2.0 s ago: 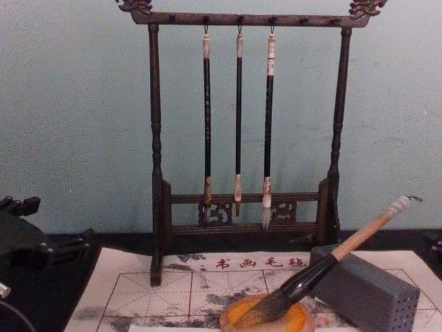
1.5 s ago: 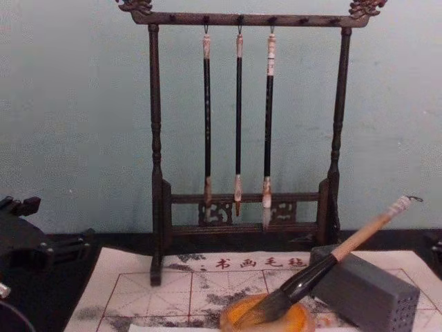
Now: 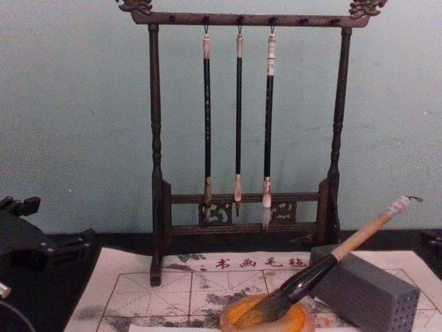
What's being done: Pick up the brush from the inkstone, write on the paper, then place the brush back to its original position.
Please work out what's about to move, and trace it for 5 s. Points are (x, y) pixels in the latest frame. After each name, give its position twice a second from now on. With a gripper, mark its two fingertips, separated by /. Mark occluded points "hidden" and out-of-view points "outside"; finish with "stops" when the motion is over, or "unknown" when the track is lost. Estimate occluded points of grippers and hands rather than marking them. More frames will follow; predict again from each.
robot's right gripper: (426, 234)/outside (404, 232)/outside (381, 217)/(414, 243) (364, 208)/(392, 240) (358, 199)/(384, 233) (353, 207)/(380, 242) (353, 206)/(379, 241) (353, 205)/(380, 240) (353, 205)/(380, 240) (356, 210)/(375, 236) (364, 220)/(370, 229)

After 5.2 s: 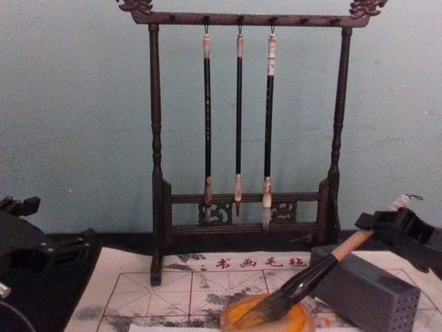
large calligraphy brush with wooden handle: (321, 266) (323, 265) (324, 264) (326, 255) (327, 242) (327, 227) (326, 222) (318, 226) (298, 234) (282, 243) (276, 245)
robot's right gripper: (365, 220)/(370, 228) (365, 220)/(370, 228) (367, 218)/(373, 225) (369, 207)/(374, 215) (370, 190)/(375, 198) (364, 164)/(369, 172) (355, 148)/(361, 154) (341, 147)/(347, 152) (316, 151)/(323, 155) (296, 161)/(303, 163) (290, 162)/(297, 164)

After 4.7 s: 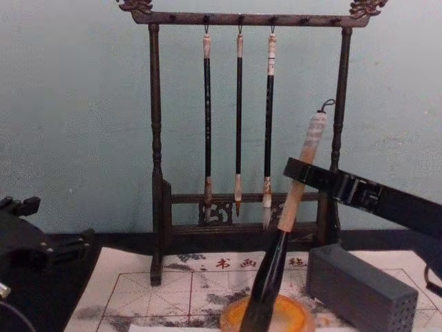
large calligraphy brush with wooden handle: (279, 247) (274, 243) (261, 244) (260, 261) (258, 279) (258, 293) (262, 296) (267, 296) (272, 292) (279, 285) (287, 278)
robot's right gripper: (293, 163)/(300, 165) (288, 160)/(295, 163) (276, 160)/(282, 163) (272, 172)/(277, 176) (264, 197)/(269, 201) (259, 215)/(265, 219) (263, 218)/(270, 222) (269, 218)/(275, 221) (275, 213)/(281, 216) (283, 206)/(289, 208) (292, 198)/(298, 201)

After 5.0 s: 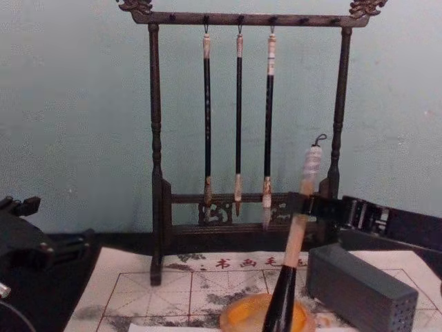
large calligraphy brush with wooden handle: (287, 278) (297, 257) (301, 246) (302, 232) (308, 235) (314, 238) (318, 243) (321, 248) (322, 251) (323, 254) (325, 256)
robot's right gripper: (292, 198)/(298, 201) (306, 176)/(312, 179) (316, 164)/(322, 168) (324, 160)/(331, 165) (335, 164)/(342, 171) (346, 177)/(354, 183) (352, 184)/(359, 191) (358, 192)/(366, 200) (362, 201)/(370, 208) (362, 200)/(369, 207) (355, 194)/(372, 211)

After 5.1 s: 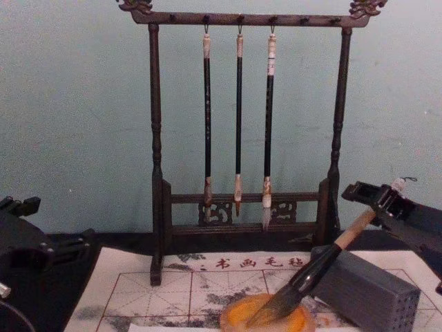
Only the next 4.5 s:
robot's right gripper: (353, 192)/(374, 213) (346, 185)/(382, 220) (346, 185)/(382, 220) (365, 185)/(403, 218) (398, 191)/(440, 213) (405, 230)/outside stops

